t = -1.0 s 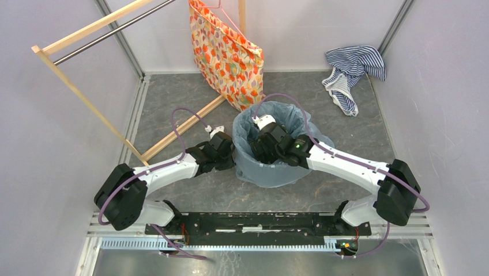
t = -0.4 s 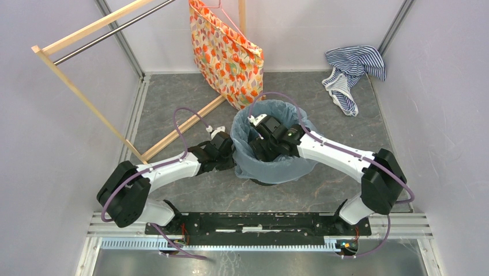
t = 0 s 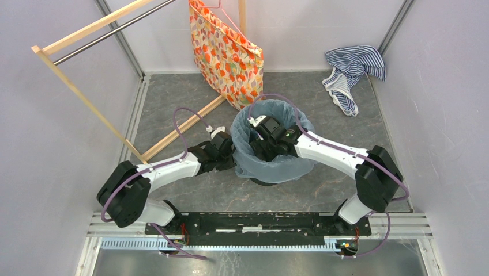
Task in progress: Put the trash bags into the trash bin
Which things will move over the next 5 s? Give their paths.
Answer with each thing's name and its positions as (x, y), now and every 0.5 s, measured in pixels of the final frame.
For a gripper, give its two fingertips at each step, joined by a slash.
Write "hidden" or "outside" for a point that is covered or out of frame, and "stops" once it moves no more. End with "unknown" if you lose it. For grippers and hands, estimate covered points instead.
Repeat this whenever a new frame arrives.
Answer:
robot's left gripper: (234, 164)/(234, 164) (234, 164)/(234, 164) (233, 164)/(233, 164) (233, 164)/(233, 164) (233, 163)/(233, 163) (231, 163)/(231, 163) (231, 164)/(231, 164) (229, 163)/(229, 163) (222, 166)/(225, 165) (210, 152)/(219, 151) (216, 128)/(233, 124)
robot's right gripper: (265, 161)/(282, 148) (267, 162)/(284, 150) (266, 161)/(283, 149) (267, 161)/(284, 148) (266, 157)/(284, 144) (262, 152)/(281, 139) (257, 153)/(275, 141) (254, 148)/(273, 135) (251, 134)/(271, 121) (273, 119)/(297, 108) (290, 126)/(314, 118)

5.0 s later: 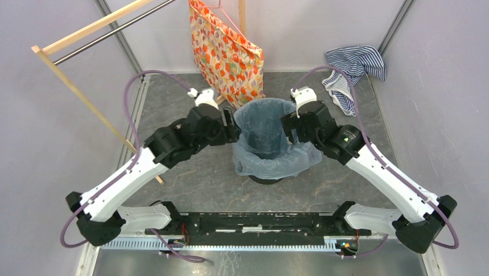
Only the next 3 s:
robot's left gripper: (223, 132)/(240, 130) (226, 142)/(243, 142) (224, 140)/(243, 139) (215, 133)/(236, 131) (214, 132)/(235, 130) (215, 132)/(238, 130) (198, 127)/(219, 126)
robot's right gripper: (289, 131)/(312, 122) (287, 132)/(310, 124) (286, 132)/(310, 123) (286, 125)/(309, 117) (294, 124)/(300, 122) (286, 125)/(310, 117) (315, 119)/(341, 110)

